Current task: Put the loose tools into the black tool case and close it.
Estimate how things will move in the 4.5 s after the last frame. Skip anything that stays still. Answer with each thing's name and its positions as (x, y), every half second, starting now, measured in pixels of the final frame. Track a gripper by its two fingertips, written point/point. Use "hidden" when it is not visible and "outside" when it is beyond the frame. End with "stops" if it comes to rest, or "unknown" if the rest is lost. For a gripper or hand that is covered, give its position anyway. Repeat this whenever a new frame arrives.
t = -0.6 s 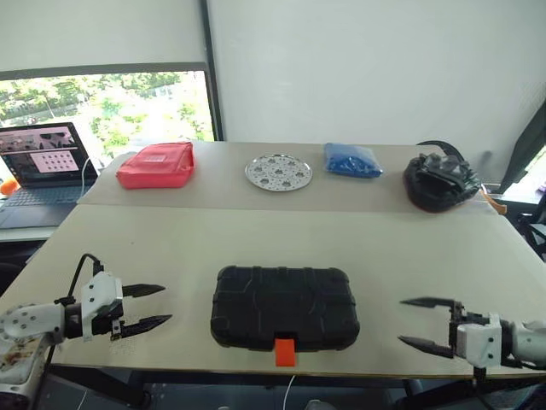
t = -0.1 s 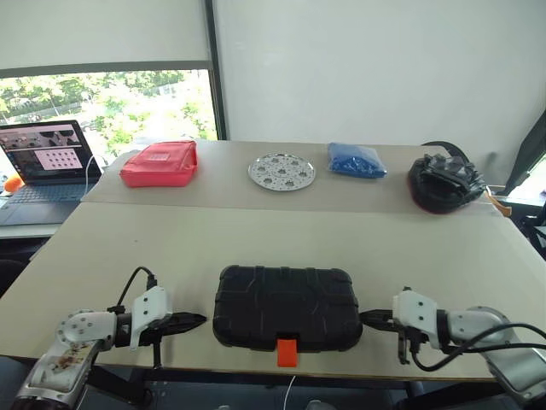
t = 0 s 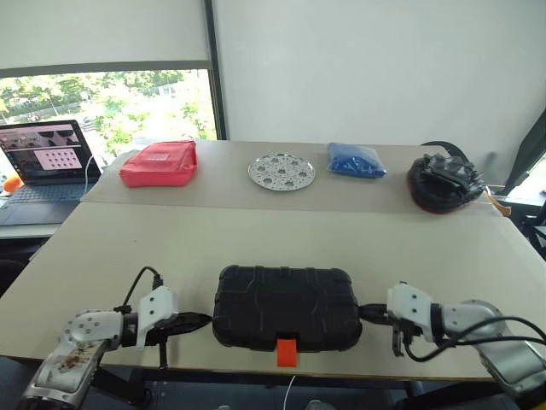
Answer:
black tool case with orange latch: (287, 308) (288, 297) (289, 286) (289, 283) (288, 283) (287, 282) (281, 280) stops
left gripper: (212, 318)/(212, 319) (216, 306)/(216, 308) (219, 294)/(219, 297) (255, 264)/(255, 266) (274, 260)/(274, 263) (289, 257)/(289, 260) (284, 257)/(284, 260) (280, 258)/(280, 260) (281, 261)/(281, 263) (281, 263)/(281, 266)
right gripper: (354, 310)/(354, 313) (360, 307)/(360, 310) (366, 304)/(366, 306) (349, 329)/(349, 331) (327, 322)/(327, 324) (308, 315)/(308, 318) (301, 309)/(301, 311) (296, 303)/(296, 306) (301, 304)/(301, 306) (306, 304)/(306, 307)

